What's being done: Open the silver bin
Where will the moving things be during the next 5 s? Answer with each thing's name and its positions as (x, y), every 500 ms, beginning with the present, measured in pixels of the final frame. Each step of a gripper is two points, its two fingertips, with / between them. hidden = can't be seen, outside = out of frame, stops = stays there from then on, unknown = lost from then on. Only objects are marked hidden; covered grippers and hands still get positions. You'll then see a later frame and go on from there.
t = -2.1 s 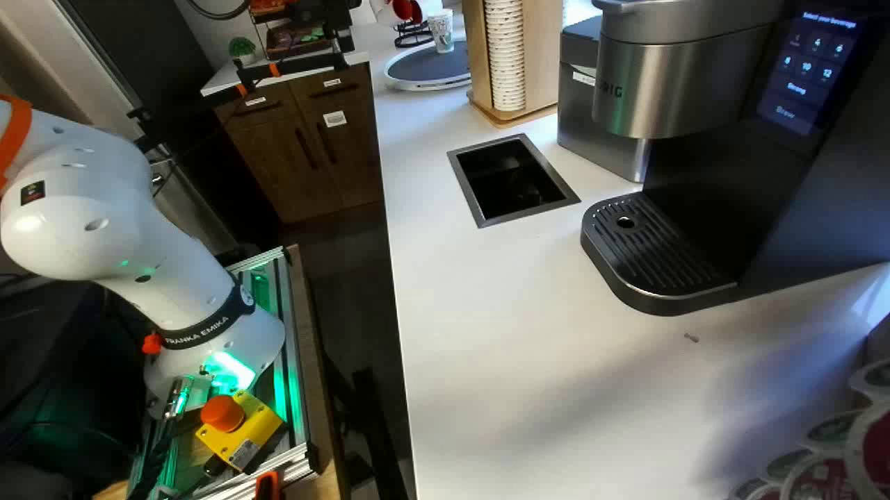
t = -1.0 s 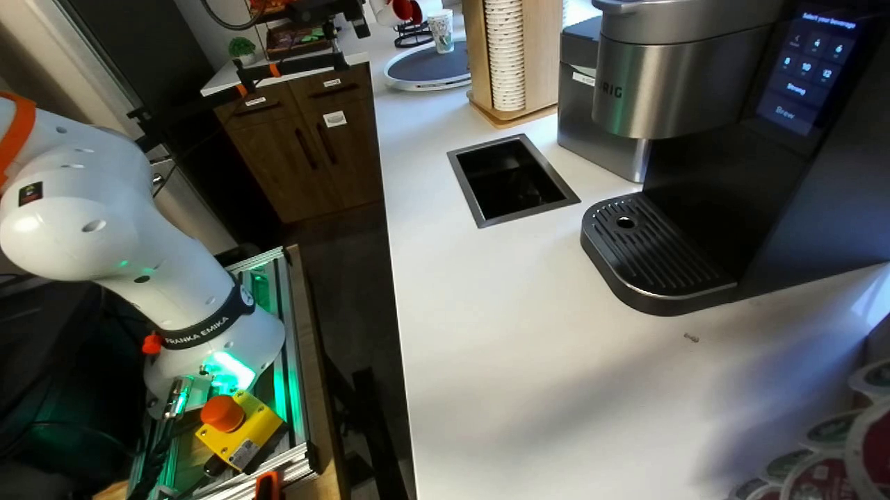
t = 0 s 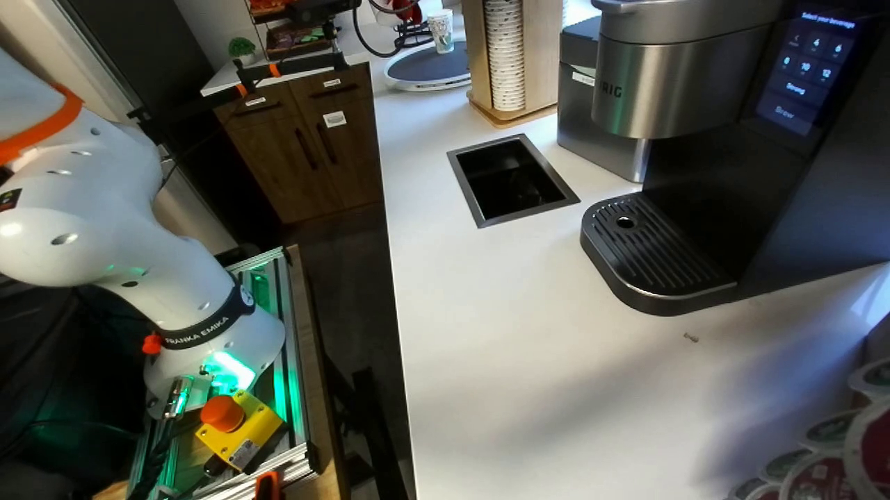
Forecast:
black robot gripper: outside outside (601, 28)/(626, 0) (589, 39)/(617, 2) (570, 62)/(601, 15) (549, 80)/(578, 33) (543, 77)/(571, 29) (556, 68)/(583, 16) (566, 60)/(593, 7) (574, 55)/(600, 3) (585, 48)/(610, 0)

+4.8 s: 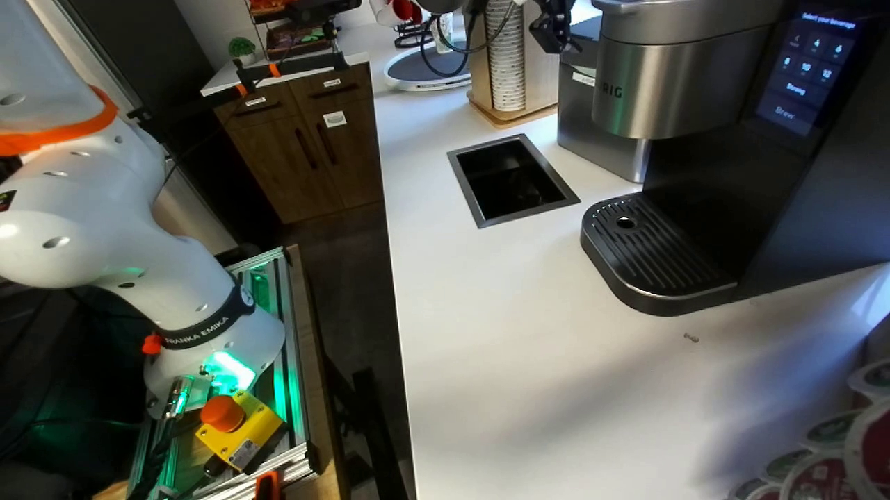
black robot gripper: (578, 51)/(605, 0) (594, 44)/(618, 0) (597, 40)/(619, 0) (608, 40)/(628, 0) (607, 58)/(628, 10) (587, 64)/(608, 11) (575, 58)/(597, 4) (581, 51)/(603, 1) (591, 46)/(611, 0) (594, 43)/(615, 0) (598, 32)/(619, 0)

